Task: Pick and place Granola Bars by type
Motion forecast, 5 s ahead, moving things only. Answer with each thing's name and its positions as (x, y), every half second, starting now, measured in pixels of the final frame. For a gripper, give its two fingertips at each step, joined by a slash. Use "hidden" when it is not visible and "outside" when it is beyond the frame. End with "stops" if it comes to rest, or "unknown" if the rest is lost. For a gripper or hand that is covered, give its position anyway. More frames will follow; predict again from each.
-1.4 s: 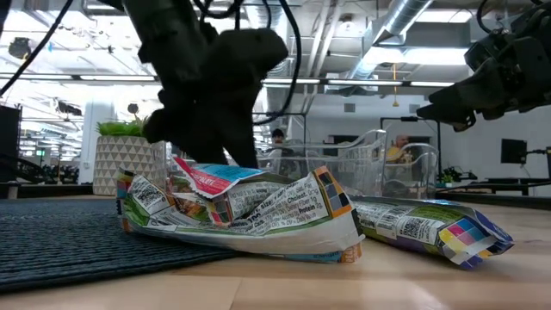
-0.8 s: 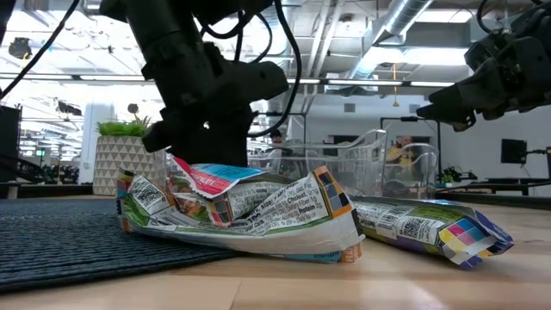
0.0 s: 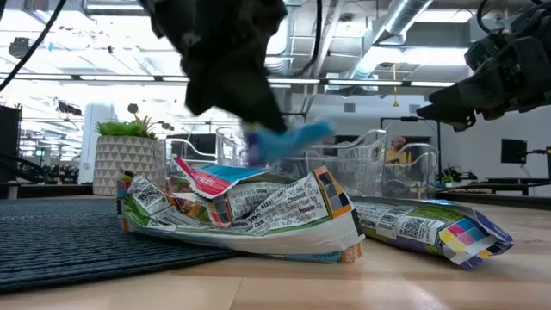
robot's left gripper: (282, 131)/(284, 129) (317, 47)/(320, 46) (307, 87)/(309, 87) (310, 91)/(311, 91) (308, 99)/(309, 99) (249, 115)/(249, 115) (276, 120)/(276, 121) (306, 148)/(306, 158) (309, 170)/(307, 179) (304, 185)/(302, 194) (302, 191)/(300, 197)

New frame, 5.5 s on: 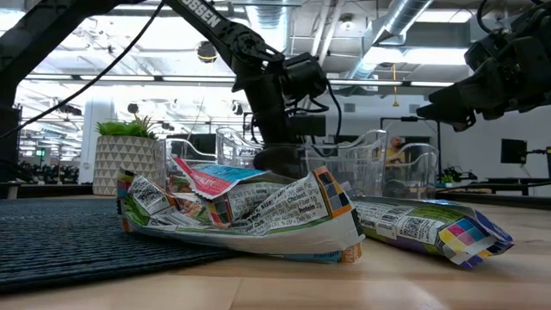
blue granola bar with purple ends: hidden hidden (321, 132) (341, 118) hidden hidden hidden hidden hidden hidden hidden
robot's left gripper: (300, 194)/(300, 196) (314, 168)/(314, 169) (297, 119)/(297, 119) (334, 113)/(335, 114) (337, 131)/(338, 132) (332, 129)/(335, 136) (325, 97)/(322, 96) (274, 94)/(262, 84) (270, 168)/(264, 173) (281, 203)/(276, 212) (285, 206)/(282, 213)

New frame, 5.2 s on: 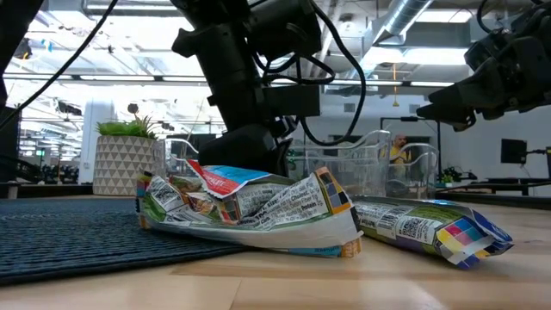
orange and green granola bar: hidden (300, 177) (294, 97) hidden hidden hidden hidden hidden hidden hidden hidden
robot's left gripper: (285, 208)/(283, 212) (293, 175)/(292, 177) (293, 101)/(294, 102) (285, 116)/(286, 116) (283, 122)/(285, 123) (298, 108)/(298, 108) (291, 67)/(286, 52) (281, 69)/(299, 34) (284, 114)/(309, 89) (261, 165)/(286, 156) (257, 199)/(281, 196)

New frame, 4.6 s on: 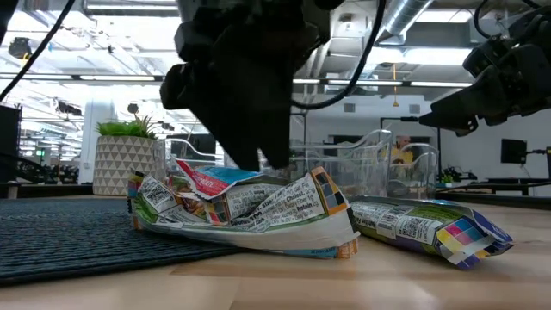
red and blue granola bar: (239, 191) (238, 188) (236, 185) (234, 160) (230, 120) (226, 80) (218, 86) (207, 123) (204, 164) (203, 181) (203, 181)
white granola bar with orange checkered ends: (247, 217) (242, 220) (237, 223) (235, 224) stops
robot's left gripper: (254, 172)/(277, 165) (257, 199)/(280, 196) (264, 199)/(264, 199) (317, 123)/(317, 123) (261, 80)/(261, 80) (247, 51)/(247, 51) (195, 87)/(195, 87) (199, 125)/(199, 125) (203, 132)/(207, 136) (230, 90)/(235, 91) (212, 75)/(200, 66)

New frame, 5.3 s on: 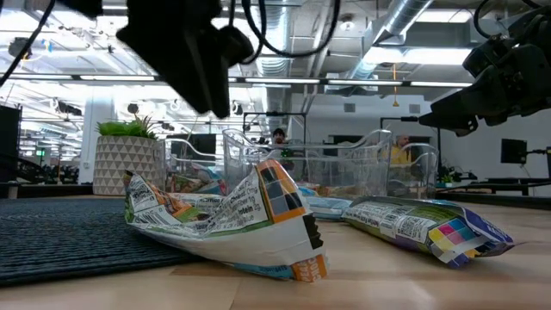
white and green granola bar: (239, 209) (239, 209) (239, 209) (243, 208) (255, 185) (286, 104) (297, 115) (303, 161) (315, 183) (322, 189) (322, 189)
robot's left gripper: (225, 115)/(207, 111) (242, 156)/(223, 157) (248, 190)/(216, 199) (247, 208)/(219, 221) (258, 204)/(251, 207) (309, 84)/(308, 83) (306, 112)/(306, 113) (311, 140)/(311, 141) (317, 122)/(318, 126) (314, 91)/(309, 87) (308, 164)/(308, 166)

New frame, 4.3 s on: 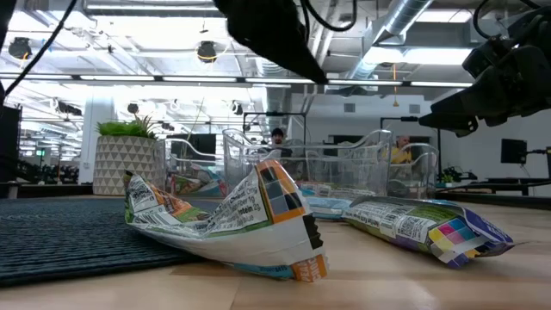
light blue and orange granola bar: (315, 206) (315, 206) (315, 206) (315, 206) (320, 205) (344, 179) (334, 207) (334, 207) (334, 207) (334, 207) (346, 201)
purple and green granola bar: (425, 228) (425, 228) (425, 228) (425, 228) (439, 231) (447, 235) stops
robot's left gripper: (327, 81)/(325, 80) (308, 142)/(305, 142) (304, 194)/(303, 200) (302, 201)/(301, 208) (309, 199)/(309, 200) (345, 159)/(345, 159) (322, 182)/(322, 182) (325, 180)/(325, 181) (324, 187)/(323, 193) (318, 203)/(317, 212) (317, 210)/(316, 212)

